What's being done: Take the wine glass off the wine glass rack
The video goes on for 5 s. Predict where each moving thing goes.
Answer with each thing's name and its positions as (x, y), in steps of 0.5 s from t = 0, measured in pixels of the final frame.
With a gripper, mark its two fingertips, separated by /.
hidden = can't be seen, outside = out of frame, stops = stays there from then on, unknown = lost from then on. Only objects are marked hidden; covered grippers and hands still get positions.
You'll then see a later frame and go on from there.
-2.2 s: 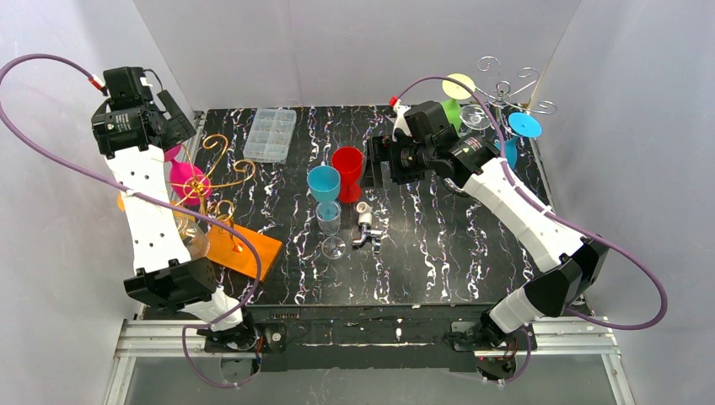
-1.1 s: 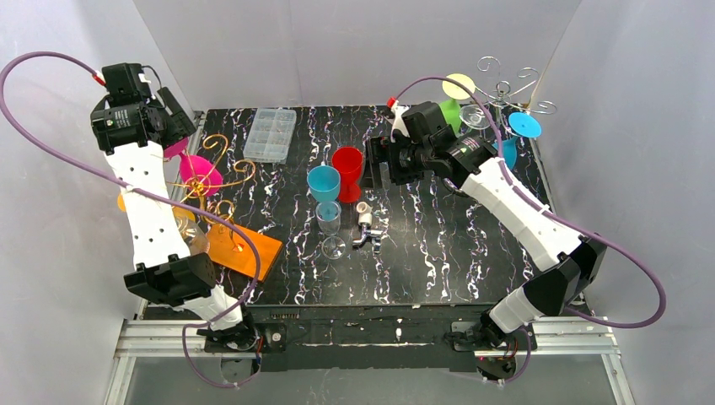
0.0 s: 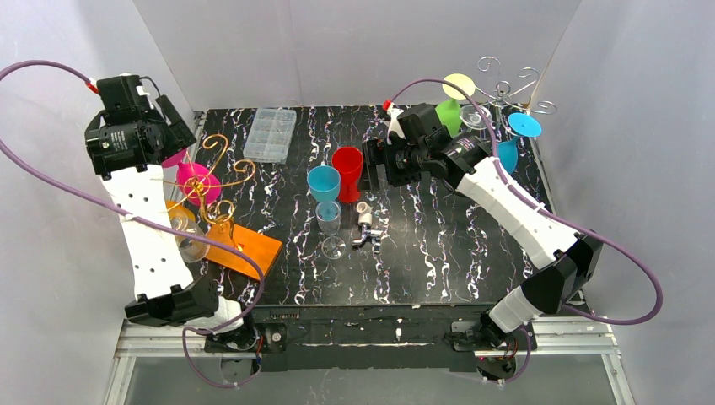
pink wine glass: (191, 176) (182, 179) (176, 180) (171, 177) (170, 155) (192, 126) (233, 103) (279, 97) (311, 103) (327, 109) (341, 115)
robot's left gripper: (154, 156)/(183, 141) (141, 161)/(172, 146) (138, 159)/(169, 144) (132, 158)/(163, 142) (125, 150)/(155, 133) (132, 128)/(159, 111) (159, 93)/(187, 77) (210, 77)/(235, 62) (253, 83)/(272, 66) (272, 90)/(284, 71) (286, 101)/(293, 81)
robot's right gripper: (358, 188)/(387, 182) (357, 189)/(386, 182) (357, 190)/(386, 183) (357, 190)/(386, 183) (357, 190)/(386, 183) (358, 189)/(387, 182) (360, 186)/(390, 179) (358, 166)/(389, 162) (348, 132)/(376, 130) (348, 116)/(361, 120) (348, 109)/(351, 114)

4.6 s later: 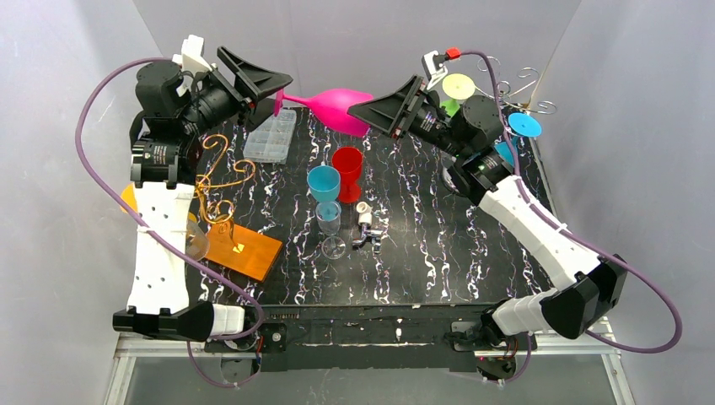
pink wine glass: (332, 111) (347, 116) (374, 128) (393, 153) (397, 167) (394, 172) (390, 178) (388, 181) stops
robot's left gripper: (283, 99)/(291, 80) (297, 114)/(305, 90) (290, 139)/(307, 127) (288, 167)/(315, 165) (276, 168)/(307, 168) (275, 167)/(306, 167) (272, 170)/(304, 169) (270, 171)/(302, 170) (266, 174)/(299, 172) (249, 175)/(284, 172) (192, 196)/(232, 182)
robot's right gripper: (349, 108)/(353, 113) (352, 111)/(352, 111) (381, 117)/(382, 117) (375, 161)/(375, 161) (387, 166)/(387, 166) (380, 173)/(381, 173) (378, 178)/(378, 178) (375, 179)/(380, 179) (373, 178)/(386, 176) (372, 170)/(393, 168) (374, 160)/(409, 155)

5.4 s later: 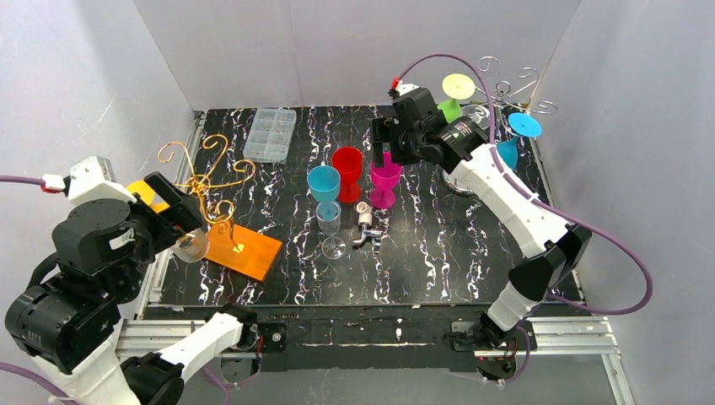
robot's left gripper: (153, 214)/(196, 193) (152, 214)/(197, 195) (154, 220)/(197, 201) (154, 228)/(190, 211) (160, 228)/(188, 215) (162, 223)/(186, 212) (159, 221)/(184, 209) (155, 221)/(180, 210) (149, 225)/(174, 213) stops

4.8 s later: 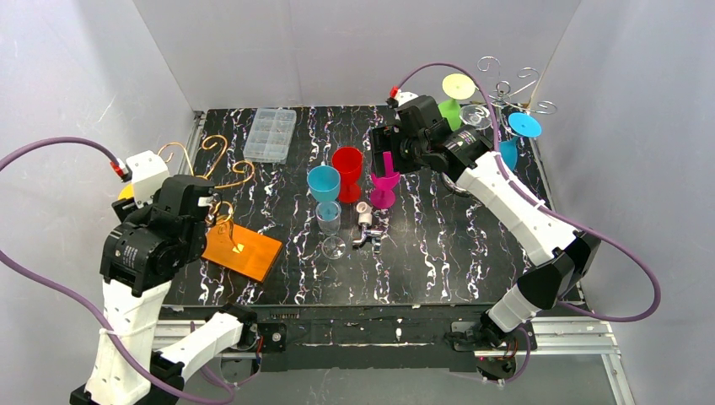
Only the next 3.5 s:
clear wine glass: hidden hidden hidden (195, 233) (202, 237) (209, 239) (218, 241) (230, 243)
robot's left gripper: (145, 223)/(170, 213) (152, 217)/(177, 208) (166, 211)/(191, 204) (172, 212)/(198, 205) (180, 215)/(205, 210) (186, 218)/(211, 214) (200, 221)/(225, 220) (214, 221)/(237, 221)
robot's right gripper: (373, 169)/(406, 161) (373, 169)/(406, 161) (373, 169)/(406, 161) (372, 169)/(405, 162) (372, 170)/(405, 162) (368, 169)/(401, 163) (361, 172)/(393, 168) (353, 174)/(383, 173)

